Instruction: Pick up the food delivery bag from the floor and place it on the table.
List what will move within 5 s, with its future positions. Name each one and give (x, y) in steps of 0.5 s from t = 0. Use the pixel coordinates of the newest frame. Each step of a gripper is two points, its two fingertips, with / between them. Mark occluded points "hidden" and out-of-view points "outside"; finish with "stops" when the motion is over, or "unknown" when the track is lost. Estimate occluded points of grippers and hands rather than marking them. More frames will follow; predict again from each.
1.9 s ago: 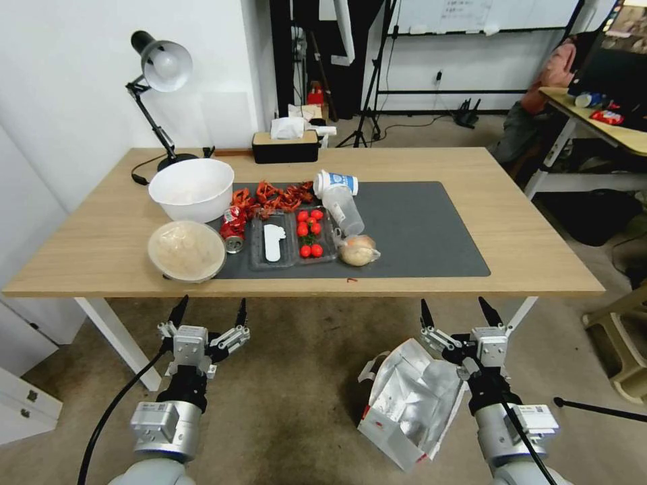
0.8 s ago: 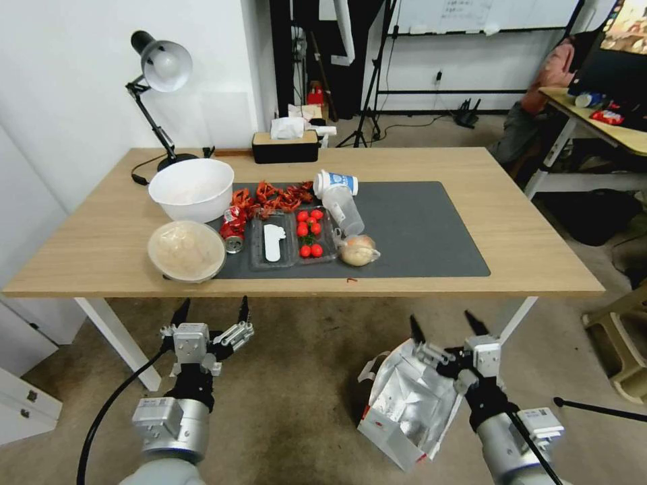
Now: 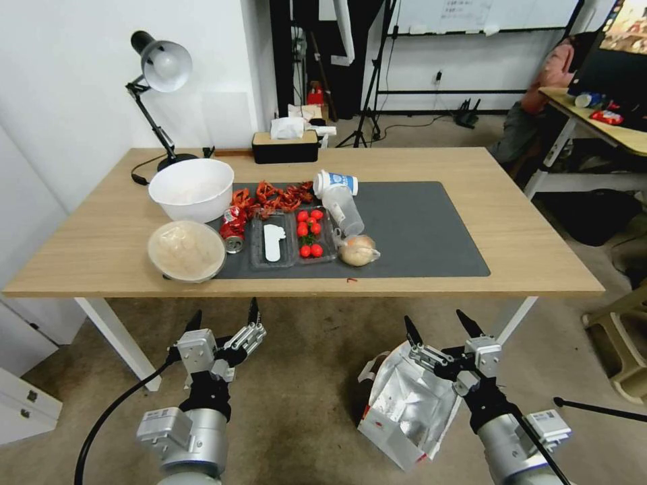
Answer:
white and red delivery bag: (410, 405) (410, 405) (411, 404) (411, 403) (412, 401) (413, 398) (414, 395) (416, 393) (417, 390) (418, 388) (419, 385)

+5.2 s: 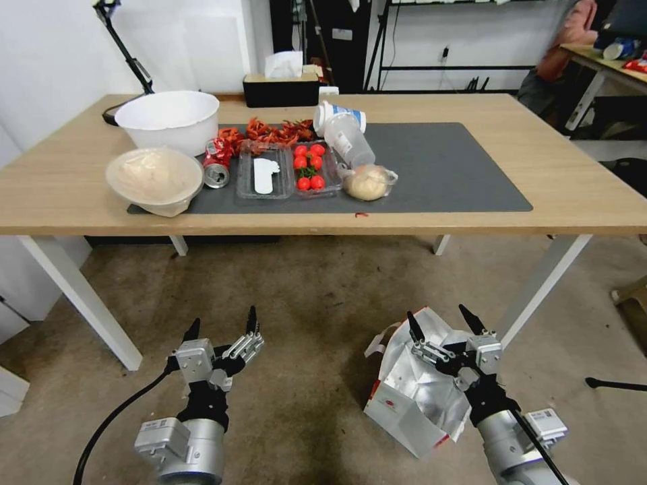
white and red delivery bag: (420, 384) (421, 381) (423, 377) (425, 374) (427, 371) (431, 368) (434, 364) (437, 360) (440, 356) stops

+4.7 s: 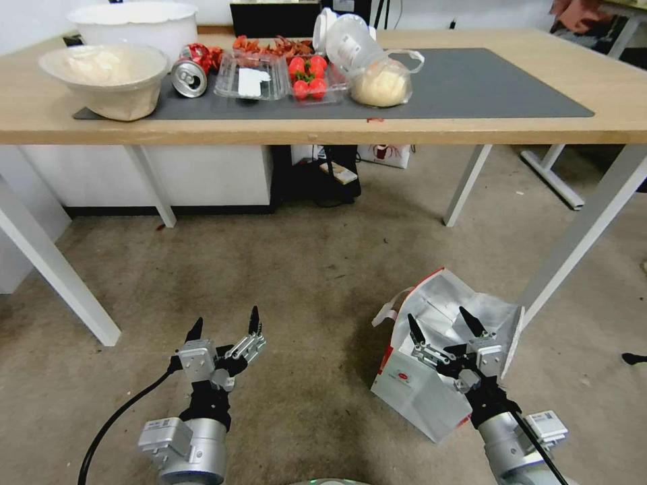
white and red delivery bag: (442, 356) (442, 356) (442, 356) (442, 356) (442, 356) (442, 356) (441, 356) (442, 355) (427, 350) (443, 368) (443, 377)
robot's right gripper: (460, 309)/(410, 316) (459, 309)/(410, 317) (464, 306)/(414, 313) (544, 324)/(486, 311) (529, 347)/(480, 332) (508, 358)/(464, 343) (494, 354)/(473, 347) (487, 348)/(486, 348) (445, 302)/(445, 302) (440, 306)/(440, 306) (440, 321)/(440, 321)

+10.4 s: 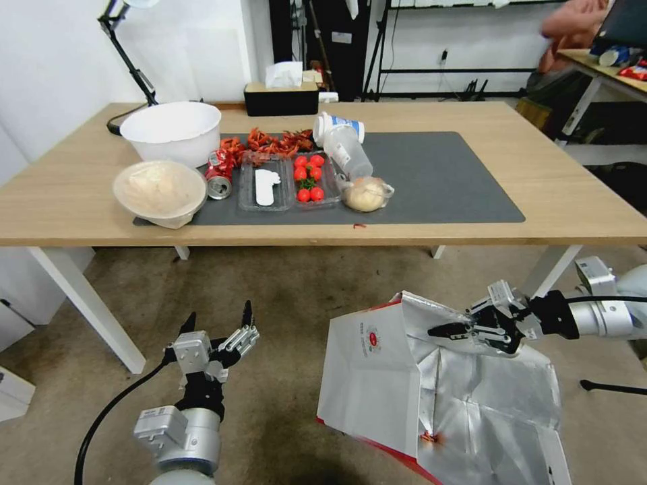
white and red delivery bag: (438, 397) (437, 398) (437, 398) (437, 398) (437, 398) (437, 398) (437, 398) (437, 398) (437, 398) (437, 398) (432, 369)
robot's right gripper: (432, 333)/(432, 334) (431, 334)/(431, 335) (430, 335)/(430, 335) (431, 336)/(431, 336) (431, 335)/(431, 335) (431, 335)/(431, 335) (430, 335)/(430, 335) (430, 335)/(430, 335) (430, 336)/(430, 337) (430, 335)/(430, 335) (430, 307)/(430, 308)

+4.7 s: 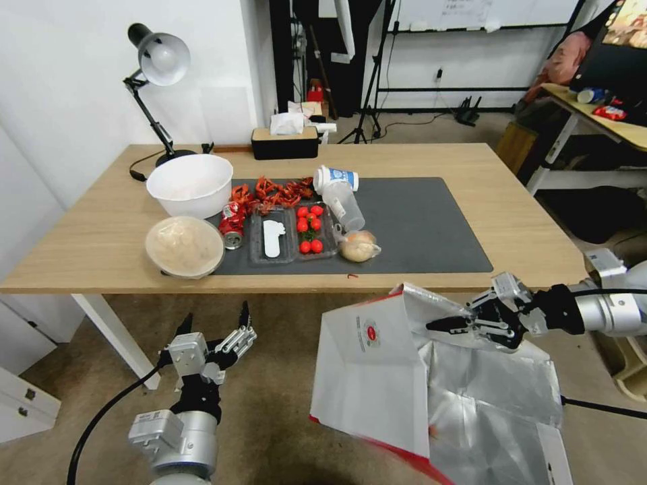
white and red delivery bag: (436, 392) (429, 354) (425, 309) (417, 171) (455, 113) (465, 131) (475, 148) (474, 161) (471, 172) (470, 171) (458, 178)
robot's right gripper: (431, 329)/(431, 329) (433, 296)/(433, 296) (450, 236)/(450, 236) (482, 95)/(482, 95) (526, 47)/(525, 47) (508, 83)/(508, 83) (521, 117)/(520, 117) (525, 142)/(524, 142) (522, 151)/(522, 150) (522, 147)/(521, 147) (530, 141)/(512, 129)

